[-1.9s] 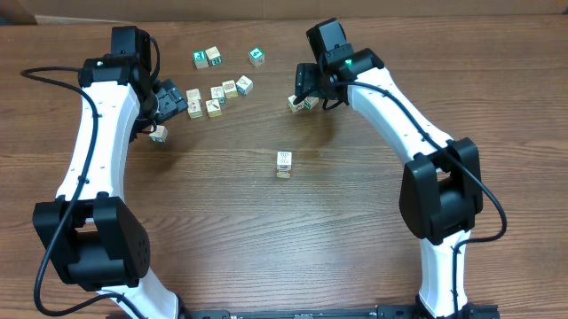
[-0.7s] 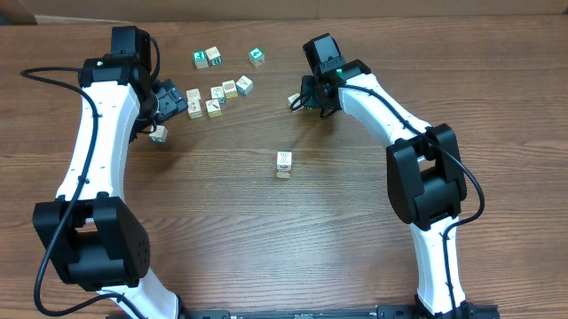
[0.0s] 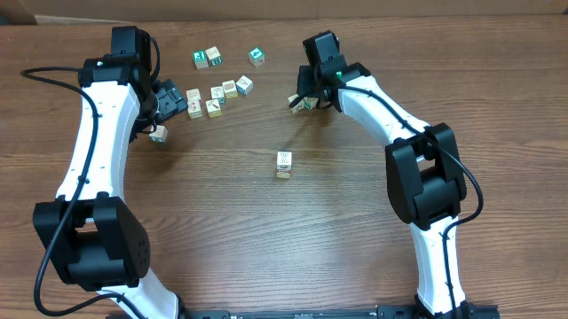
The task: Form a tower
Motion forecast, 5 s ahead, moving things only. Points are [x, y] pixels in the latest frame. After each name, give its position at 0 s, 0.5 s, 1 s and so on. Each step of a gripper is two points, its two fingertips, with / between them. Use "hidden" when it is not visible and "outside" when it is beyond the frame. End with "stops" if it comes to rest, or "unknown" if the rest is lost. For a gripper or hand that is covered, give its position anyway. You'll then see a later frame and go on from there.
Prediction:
wooden letter block with green face: [311, 102] [311, 104] [327, 133] [335, 152] [335, 152] [335, 152] [335, 152] [335, 152] [335, 152] [335, 152] hidden
robot's right gripper: [309, 82]/[315, 82] [313, 94]/[319, 95] [328, 126]/[334, 126] [331, 131]/[343, 131] [321, 130]/[362, 135] [321, 139]/[361, 147] [322, 119]/[365, 130] [323, 102]/[367, 114] [323, 135]/[357, 145] [327, 147]/[349, 158] [331, 149]/[344, 155]

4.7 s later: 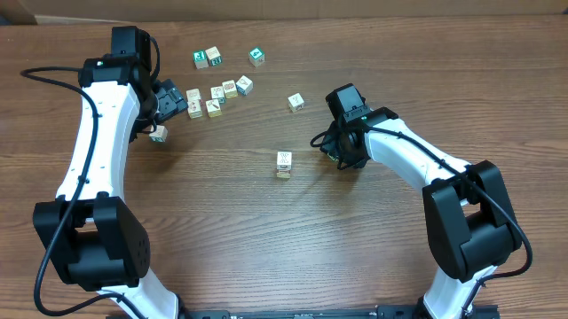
robot's right gripper: [329, 147]/[345, 155] [330, 149]/[344, 155] [320, 151]/[342, 156] [324, 153]/[338, 156] [326, 140]/[337, 142] [319, 127]/[331, 128] [289, 143]/[302, 142] [281, 143]/[293, 142] [287, 141]/[299, 141] [320, 122]/[331, 122] [315, 134]/[326, 134]

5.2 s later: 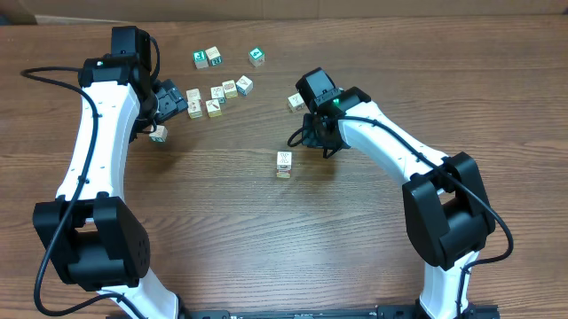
robot's right gripper: [316, 139]/[326, 140] [316, 144]/[328, 145] [306, 143]/[338, 146] [303, 143]/[342, 146] [302, 143]/[341, 146] [301, 139]/[340, 144] [304, 142]/[342, 147] stops

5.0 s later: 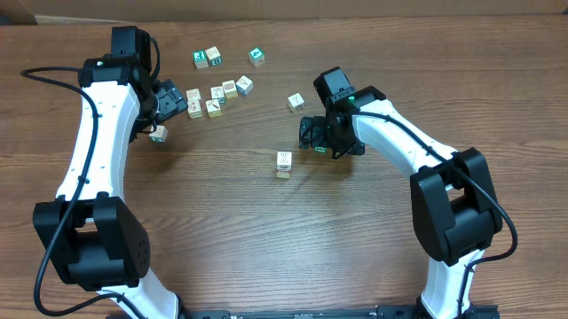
robot's right gripper: [304, 144]/[342, 147] [307, 138]/[335, 140] [314, 145]/[328, 146] [314, 144]/[327, 144] [315, 144]/[326, 144] [316, 144]/[325, 145] [319, 128]/[328, 128] [324, 130]/[332, 131] [326, 130]/[334, 130] [321, 130]/[329, 130] [321, 148]/[328, 148]

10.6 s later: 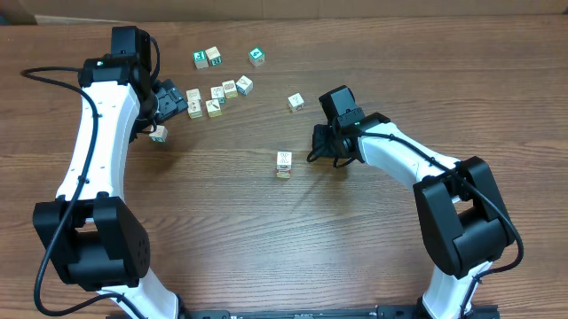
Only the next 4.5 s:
robot's right gripper: [318, 144]/[329, 145] [318, 144]/[329, 145] [322, 142]/[330, 143] [323, 99]/[334, 99] [282, 137]/[292, 137] [279, 151]/[288, 151] stops

